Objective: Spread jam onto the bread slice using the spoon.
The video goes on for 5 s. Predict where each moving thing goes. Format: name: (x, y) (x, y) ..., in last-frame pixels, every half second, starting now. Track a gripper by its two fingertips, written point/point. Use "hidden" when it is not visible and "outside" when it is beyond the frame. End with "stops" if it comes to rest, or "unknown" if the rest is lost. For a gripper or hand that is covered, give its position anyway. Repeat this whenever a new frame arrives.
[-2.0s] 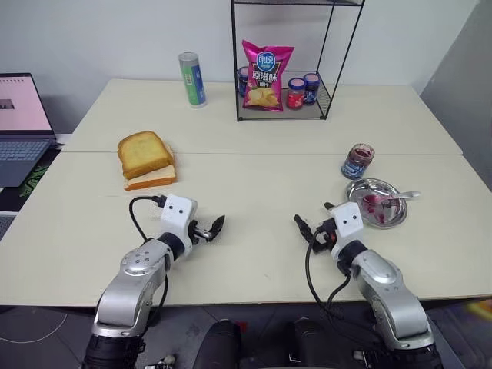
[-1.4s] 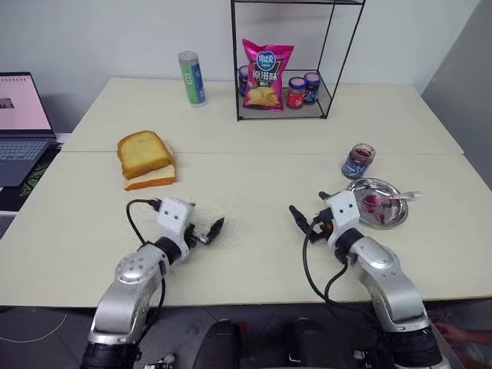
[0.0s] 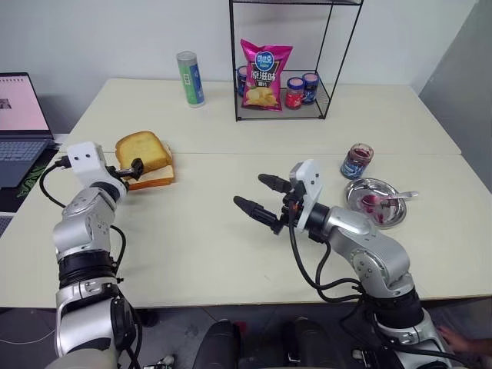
toasted bread slice: (145, 153) (145, 153) (146, 152) (169, 132) (271, 216) (271, 207) stops
left gripper: (107, 156)/(139, 161) (127, 163)/(150, 169) (136, 169)/(144, 173) (165, 138)/(171, 140) (244, 227)/(248, 231) (239, 208)/(245, 213) (248, 197)/(258, 210) (274, 188)/(284, 215) (292, 181)/(303, 219) (288, 183)/(301, 220) (284, 185)/(298, 221)
right gripper: (234, 198)/(258, 177) (236, 198)/(261, 176) (238, 198)/(263, 176) (250, 191)/(275, 171) (282, 191)/(309, 173) (287, 235)/(309, 212) (313, 227)/(332, 207) (372, 205)/(382, 194) (413, 185)/(417, 180) (406, 185)/(409, 180) (399, 184)/(402, 179)

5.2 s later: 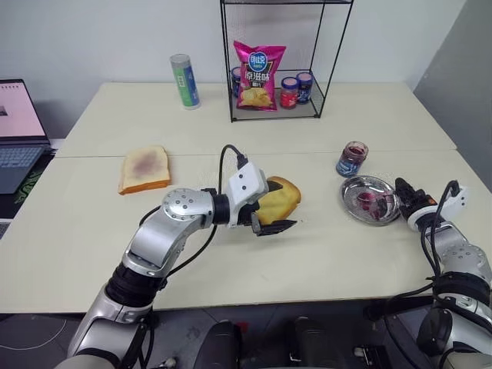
clear plastic spoon: (384, 195) (387, 176) (384, 146) (377, 139) (371, 145) (365, 150) (368, 146) (373, 145) (377, 142) (380, 139) (375, 133)
left gripper: (283, 186)/(298, 221) (288, 179)/(303, 213) (288, 165)/(307, 197) (290, 162)/(309, 194) (290, 161)/(309, 194) (291, 161)/(310, 194) (290, 160)/(309, 192) (289, 160)/(309, 192) (289, 160)/(309, 192) (289, 159)/(308, 192) (280, 159)/(298, 192)
right gripper: (397, 184)/(399, 179) (405, 163)/(408, 158) (402, 130)/(405, 125) (389, 123)/(392, 118) (380, 129)/(383, 124) (371, 134)/(375, 129) (379, 134)/(382, 128) (388, 134)/(391, 129) (395, 132)/(398, 126) (400, 127)/(404, 121) (397, 122)/(401, 116)

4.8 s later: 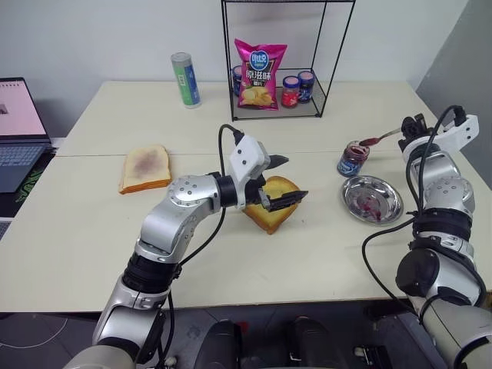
clear plastic spoon: (382, 137) (364, 128) (284, 165) (273, 175) (273, 172) (271, 174) (272, 186) (279, 185) (282, 183) (277, 185) (284, 173)
left gripper: (289, 159)/(308, 192) (265, 159)/(283, 192) (231, 201)/(251, 231) (229, 205)/(251, 233) (230, 201)/(252, 229) (229, 200)/(250, 228) (227, 199)/(248, 226) (226, 197)/(248, 224) stops
right gripper: (404, 124)/(407, 118) (387, 118)/(391, 113) (298, 143)/(301, 138) (273, 152)/(276, 148) (270, 150)/(273, 146) (270, 152)/(273, 148) (280, 164)/(283, 160) (289, 165)/(291, 161) (290, 162)/(292, 158) (285, 164)/(288, 160) (297, 151)/(300, 147)

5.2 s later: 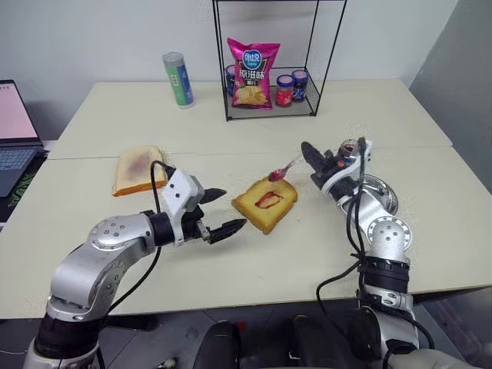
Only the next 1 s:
clear plastic spoon: (288, 168) (350, 166) (388, 187)
left gripper: (227, 192)/(248, 220) (280, 168)/(293, 205) (310, 173)/(321, 211)
right gripper: (301, 146)/(304, 142) (371, 143)/(374, 138) (406, 171)/(410, 165)

